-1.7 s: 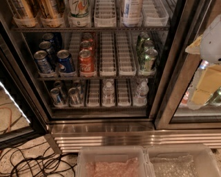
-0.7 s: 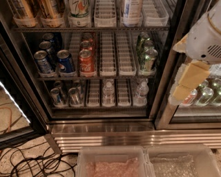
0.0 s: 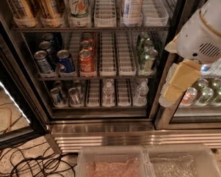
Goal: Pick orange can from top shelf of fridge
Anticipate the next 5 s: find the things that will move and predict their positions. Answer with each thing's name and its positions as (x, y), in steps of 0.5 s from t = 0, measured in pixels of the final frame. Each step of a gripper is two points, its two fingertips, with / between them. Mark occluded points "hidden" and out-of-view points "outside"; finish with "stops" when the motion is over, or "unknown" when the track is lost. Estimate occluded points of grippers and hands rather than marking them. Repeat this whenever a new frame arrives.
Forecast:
robot gripper: (163, 104)/(165, 48) (138, 102)/(150, 48) (112, 99)/(126, 46) (103, 97)/(117, 44) (85, 92)/(99, 42) (69, 88)/(82, 40) (52, 80)/(69, 35) (37, 71)/(59, 29) (34, 66)/(59, 27) (30, 57)/(58, 23) (26, 49)/(57, 19)

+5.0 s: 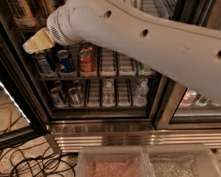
robot gripper: (26, 49)/(57, 19) (24, 46)/(57, 18) (21, 44)/(56, 17) (28, 34)/(61, 14) (29, 31)/(62, 14) (31, 25)/(64, 11) (33, 18)/(65, 9) (33, 16)/(66, 7) (34, 12)/(66, 5) (34, 8)/(66, 3) (35, 7)/(66, 2)

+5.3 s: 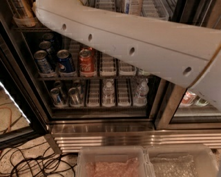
orange can: hidden hidden hidden hidden hidden hidden (54, 5) (53, 4) (51, 2) (52, 8) (54, 13)
robot gripper: (36, 7)/(67, 3) (38, 7)/(67, 4) (38, 8)/(64, 5) (38, 8)/(63, 6) (38, 8)/(61, 7) (39, 7)/(62, 5) (40, 4)/(63, 2) (39, 3)/(62, 1) (38, 2)/(61, 0) (38, 7)/(62, 4) (39, 13)/(64, 8)

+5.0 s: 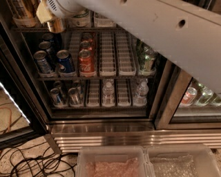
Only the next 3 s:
orange can: (54, 13) (53, 18) (55, 32) (66, 55) (72, 64) (80, 72) (97, 93)
robot gripper: (39, 13)/(64, 8) (40, 17)/(64, 12) (42, 34)/(66, 28) (54, 55)/(78, 51) (59, 64)/(83, 60) (67, 71)/(91, 68) (85, 89)/(108, 89)

